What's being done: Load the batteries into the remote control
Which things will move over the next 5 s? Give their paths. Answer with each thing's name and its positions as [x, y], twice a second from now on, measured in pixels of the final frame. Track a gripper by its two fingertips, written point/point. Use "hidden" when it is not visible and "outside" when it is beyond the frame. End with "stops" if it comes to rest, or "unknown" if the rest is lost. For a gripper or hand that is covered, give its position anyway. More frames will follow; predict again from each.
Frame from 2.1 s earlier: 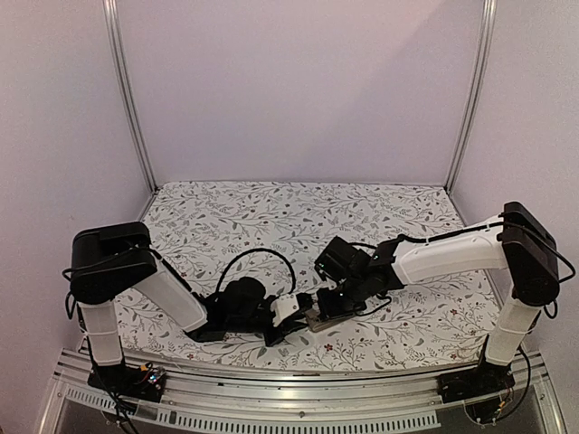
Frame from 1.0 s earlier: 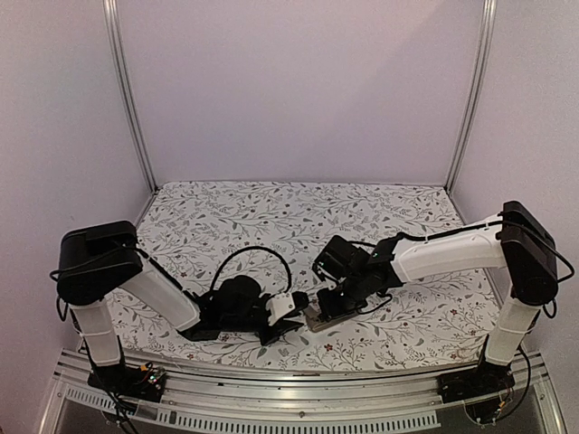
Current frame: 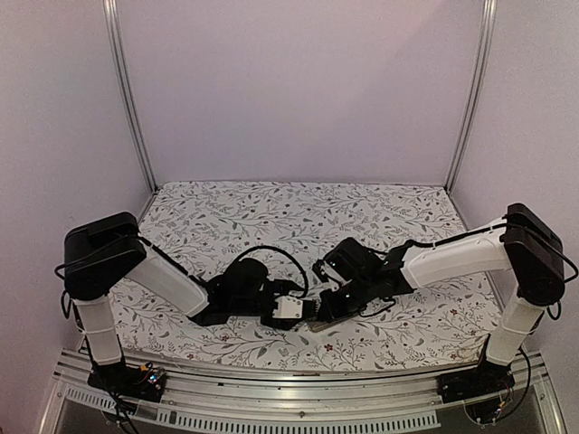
robot's left gripper: [305, 291]/[303, 318] [316, 291]/[310, 314] [314, 296]/[309, 314] [318, 295]/[313, 313] [313, 301]/[312, 314] [311, 299]/[311, 313] [309, 299]/[311, 312] [280, 278]/[292, 303] [246, 249]/[270, 268] stops
robot's right gripper: [323, 317]/[323, 317] [328, 314]/[328, 314] [325, 314]/[326, 314] [325, 315]/[325, 315] [327, 312]/[327, 312] [319, 310]/[319, 310] [319, 307]/[319, 307] [320, 284]/[331, 278] [313, 311]/[321, 300] [317, 310]/[320, 305] [319, 303]/[319, 303]

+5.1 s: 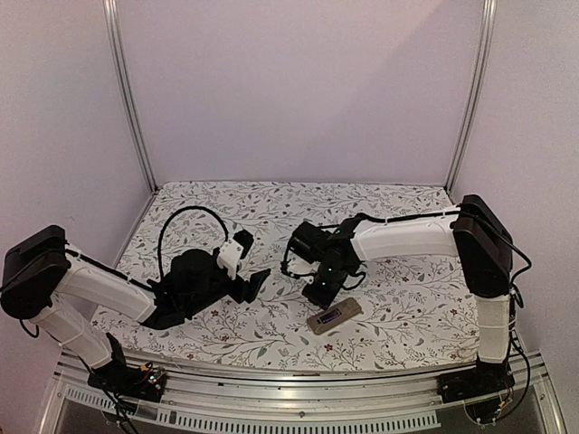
grey battery cover: hidden hidden [286, 250] [285, 250] [284, 250] [280, 255] [283, 268] [292, 273] [300, 271] stops
robot's left gripper: [244, 252]/[269, 271] [257, 234]/[281, 246] [262, 234]/[279, 235] [277, 245]/[287, 245] [288, 248]/[288, 248] [270, 229]/[270, 229] [284, 271]/[284, 271] [293, 275]/[293, 275] [299, 272]/[299, 272] [305, 276]/[305, 277] [304, 276]/[304, 276]
robot's right gripper: [317, 300]/[318, 300] [306, 270]/[306, 270] [284, 258]/[285, 257] [284, 259]/[285, 258] [285, 258]/[285, 257] [307, 228]/[321, 213] [305, 227]/[319, 228] [301, 242]/[315, 244] [318, 247]/[326, 222] [313, 281]/[311, 253] [310, 279]/[310, 268]

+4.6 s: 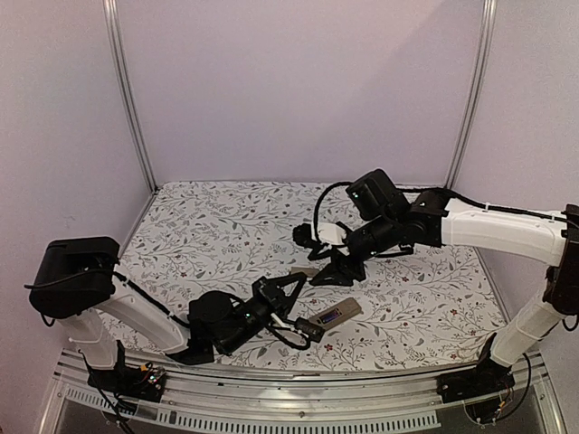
grey battery cover: [304, 271] [304, 271] [309, 272] [315, 274] [317, 273] [317, 273] [317, 273] [317, 273] [317, 273] [311, 273] [282, 286]
robot's left gripper: [305, 277]/[305, 277] [304, 276]/[304, 276] [302, 265]/[301, 283] [276, 226]/[297, 263] [302, 254]/[310, 282] [304, 266]/[309, 286] [305, 262]/[310, 283] [306, 266]/[310, 285] [307, 269]/[310, 280] [306, 268]/[308, 277] [270, 285]/[274, 292]
robot's right gripper: [312, 283]/[310, 259] [310, 278]/[310, 268] [311, 272]/[311, 263] [325, 282]/[324, 272] [323, 280]/[321, 269] [323, 280]/[321, 269] [323, 280]/[321, 269] [323, 280]/[321, 269] [323, 280]/[321, 269] [324, 290]/[319, 253] [341, 316]/[334, 284]

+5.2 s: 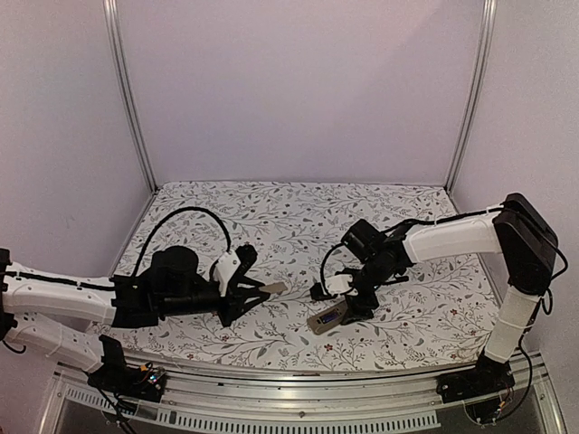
grey remote control: [334, 316] [333, 316] [327, 333] stops
grey battery cover: [273, 288] [278, 291] [285, 312] [300, 328] [312, 334] [313, 333] [314, 332] stops
purple battery: [330, 316] [327, 316] [321, 333] [322, 334] [322, 335] hidden hidden hidden hidden hidden hidden
robot's left gripper: [264, 288]/[268, 295] [269, 290]/[273, 297] [277, 311]/[279, 319] [291, 328]/[293, 336] [305, 330]/[307, 339] [308, 327]/[310, 335] [308, 328]/[310, 336] stops
robot's right gripper: [343, 323]/[335, 296] [344, 323]/[339, 306] [339, 341]/[333, 322] [337, 329]/[332, 290] [363, 248]/[383, 230] [351, 289]/[374, 288] [347, 312]/[366, 311] [347, 314]/[365, 313] stops

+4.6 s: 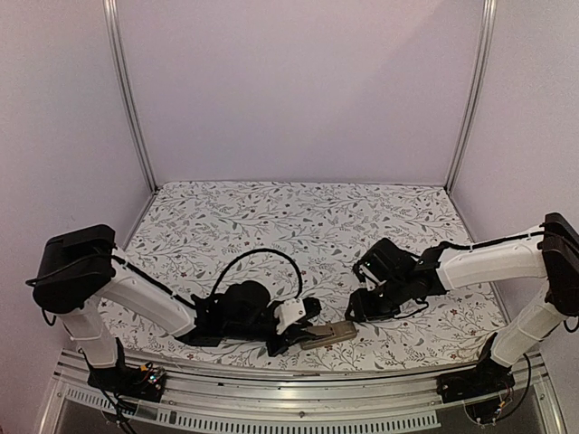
robot's left gripper: [311, 328]/[314, 336] [313, 329]/[315, 337] [315, 330]/[317, 338] [315, 331]/[317, 339] [315, 331]/[317, 339] [315, 331]/[317, 339] [315, 330]/[317, 341] [311, 328]/[316, 349] [311, 324]/[311, 324] [316, 328]/[316, 328] [319, 333]/[319, 333]
robot's right gripper: [346, 318]/[362, 316] [346, 317]/[362, 316] [346, 318]/[362, 316] [338, 327]/[355, 322] [322, 321]/[325, 321] [321, 331]/[323, 331] stops

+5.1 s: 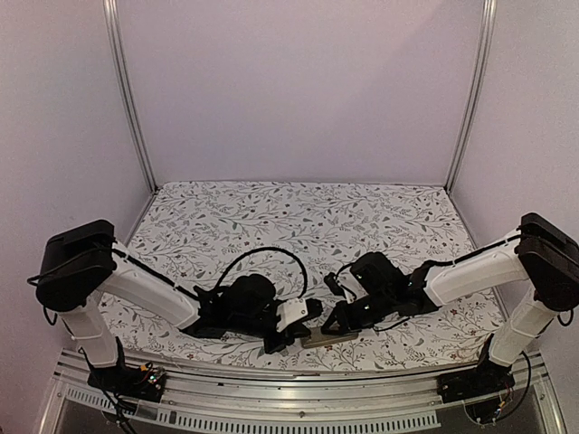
robot's left gripper: [309, 334]/[309, 334] [309, 329]/[309, 329] [310, 329]/[310, 329] [313, 334]/[313, 334] [317, 335]/[317, 335] [314, 336]/[314, 336] [314, 336]/[314, 336] [313, 336]/[313, 336] [307, 336]/[307, 336] [302, 340]/[302, 340] [296, 323]/[299, 340]
robot's right gripper: [324, 331]/[324, 331] [322, 330]/[323, 330] [322, 332]/[322, 332] [322, 333]/[322, 333] [324, 333]/[324, 333] [326, 328]/[329, 328] [336, 298]/[348, 278] [347, 349]/[336, 310] [329, 352]/[323, 319] [326, 344]/[332, 315] [321, 320]/[331, 290]

